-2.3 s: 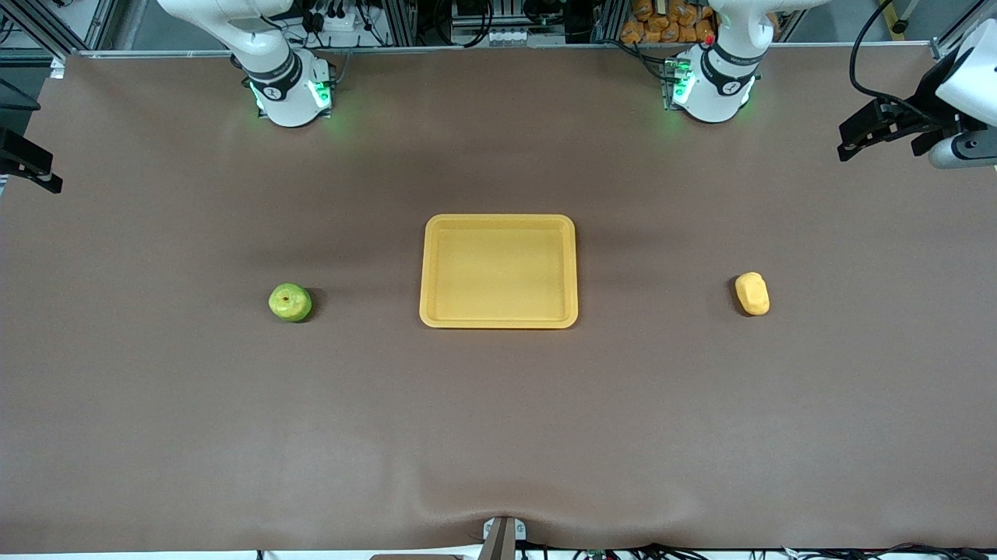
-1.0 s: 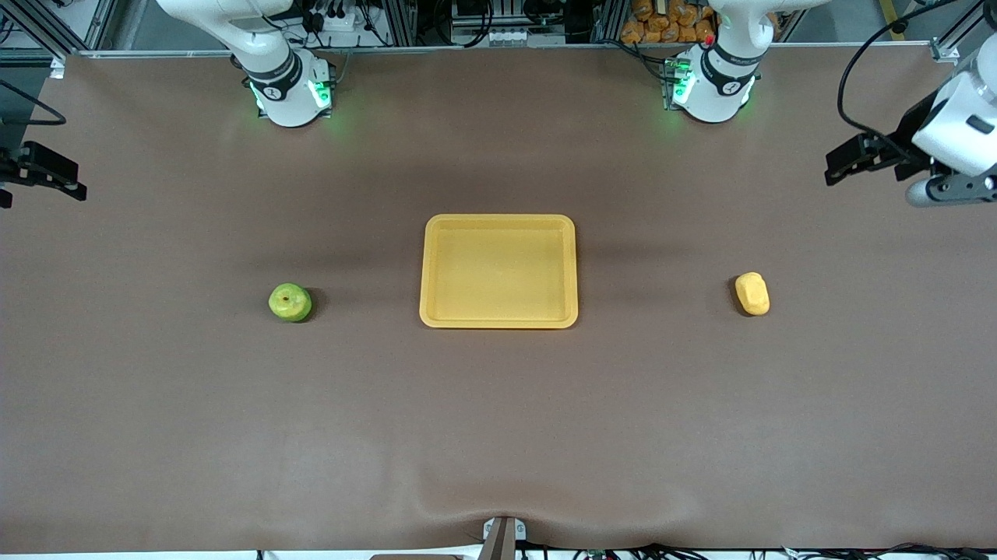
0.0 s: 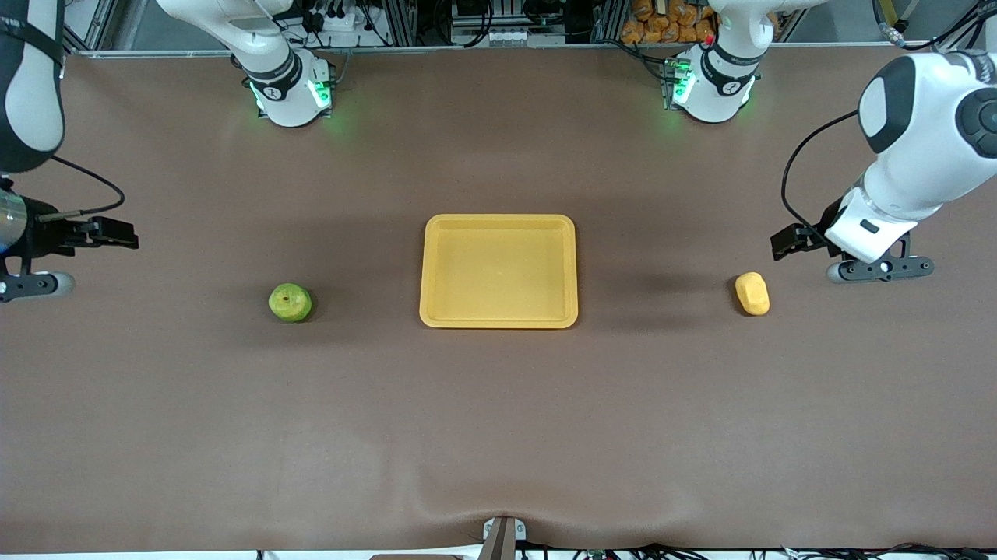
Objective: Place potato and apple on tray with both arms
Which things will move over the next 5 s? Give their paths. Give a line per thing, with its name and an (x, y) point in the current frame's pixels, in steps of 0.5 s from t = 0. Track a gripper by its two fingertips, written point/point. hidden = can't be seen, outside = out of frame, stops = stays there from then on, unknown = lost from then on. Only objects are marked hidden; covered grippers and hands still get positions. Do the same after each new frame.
yellow potato: (752, 292) (752, 292) (752, 292) (752, 292) (752, 292) (752, 292) (752, 292) (751, 292) (718, 291) (679, 289) (617, 280)
robot's left gripper: (779, 261)/(831, 257) (769, 279)/(816, 272) (766, 291)/(809, 281) (760, 298)/(800, 286) (753, 303)/(792, 291) (751, 307)/(787, 294) (743, 307)/(775, 296) (747, 306)/(766, 299) (723, 310)/(743, 304) (672, 302)/(695, 298) (611, 288)/(635, 288)
robot's right gripper: (76, 250)/(135, 243) (88, 270)/(145, 264) (120, 283)/(172, 280) (163, 292)/(208, 295) (198, 299)/(240, 305) (233, 303)/(274, 310) (258, 305)/(298, 314) (265, 299)/(304, 309) (269, 299)/(306, 310) stops

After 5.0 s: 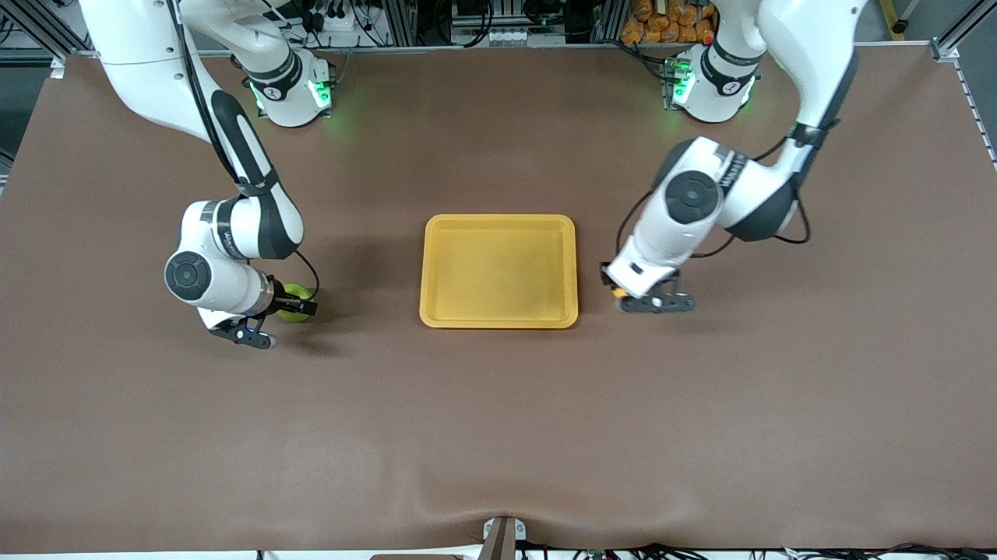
green apple: (293, 302) (301, 297) (309, 288) (343, 277) (372, 264) (399, 254) (419, 254) (439, 256) (447, 261) stops
yellow potato: (620, 280) (575, 277) (553, 283) stops
robot's left gripper: (617, 290)/(640, 290) (577, 289)/(601, 292) (551, 294)/(574, 297) (544, 298)/(566, 299) (543, 297)/(565, 297) (536, 298)/(574, 298) (559, 313)/(603, 308) (635, 316)/(685, 309) (705, 316)/(759, 304) (769, 288)/(829, 279) (800, 266)/(863, 256)
robot's right gripper: (276, 299)/(309, 308) (283, 295)/(318, 303) (290, 285)/(326, 293) (324, 273)/(360, 282) (354, 258)/(391, 267) (380, 245)/(415, 256) (405, 249)/(439, 261) (426, 248)/(458, 262) (430, 253)/(461, 268) (433, 254)/(467, 272) (416, 258)/(453, 279)

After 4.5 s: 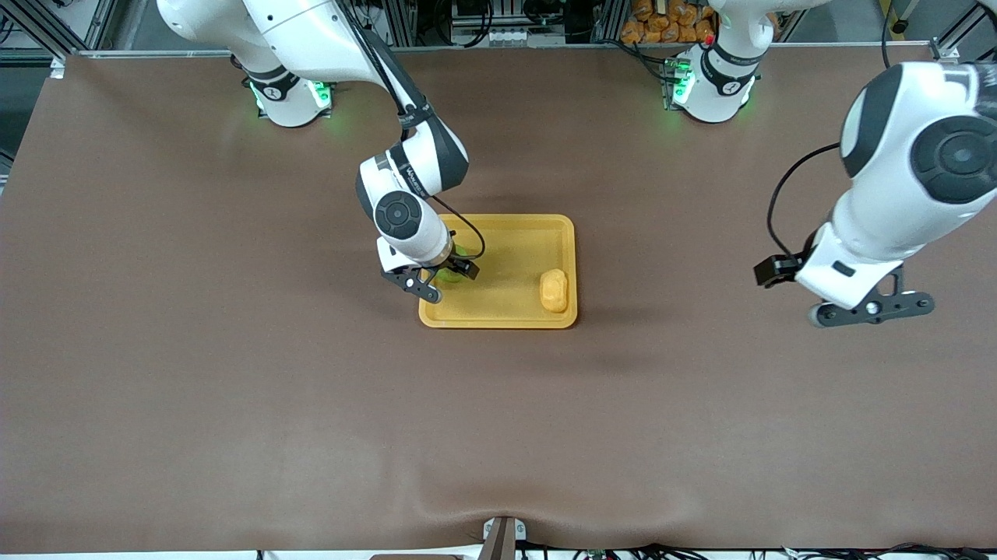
robot's left gripper: (772, 287)/(833, 278) (801, 264)/(865, 254) (824, 234)/(892, 228) (831, 188)/(898, 183) (821, 159)/(889, 155) (810, 157)/(878, 155) stops
robot's right gripper: (433, 254)/(467, 272) (414, 259)/(451, 281) (384, 276)/(422, 302) (328, 282)/(364, 315) (280, 266)/(318, 299) (203, 249)/(253, 274) (135, 230)/(192, 246) (104, 211)/(162, 224) (82, 203)/(142, 212) (42, 208)/(103, 212) outside/(58, 211)

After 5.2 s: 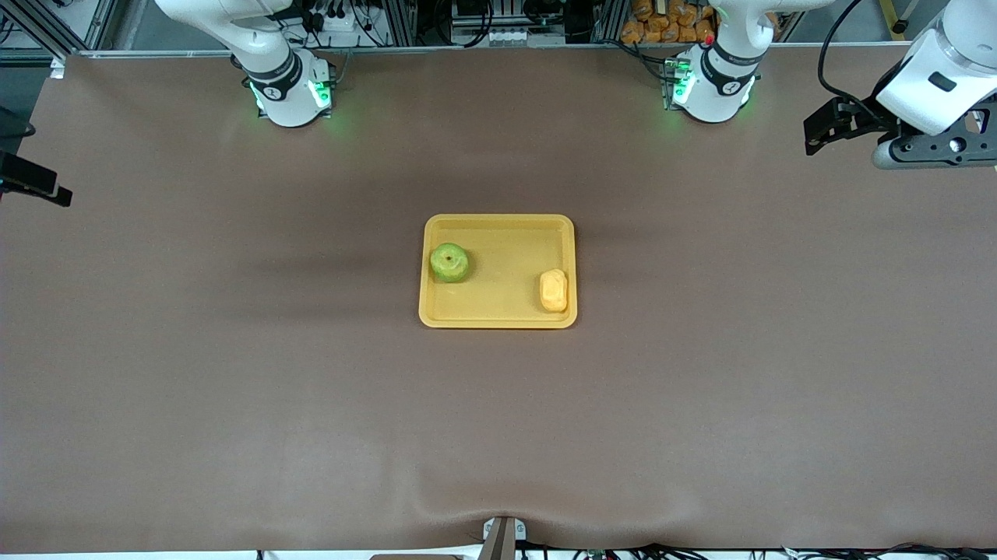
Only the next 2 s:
robot's right gripper: (4, 199)/(69, 199) (5, 170)/(65, 171) outside/(56, 174) stops

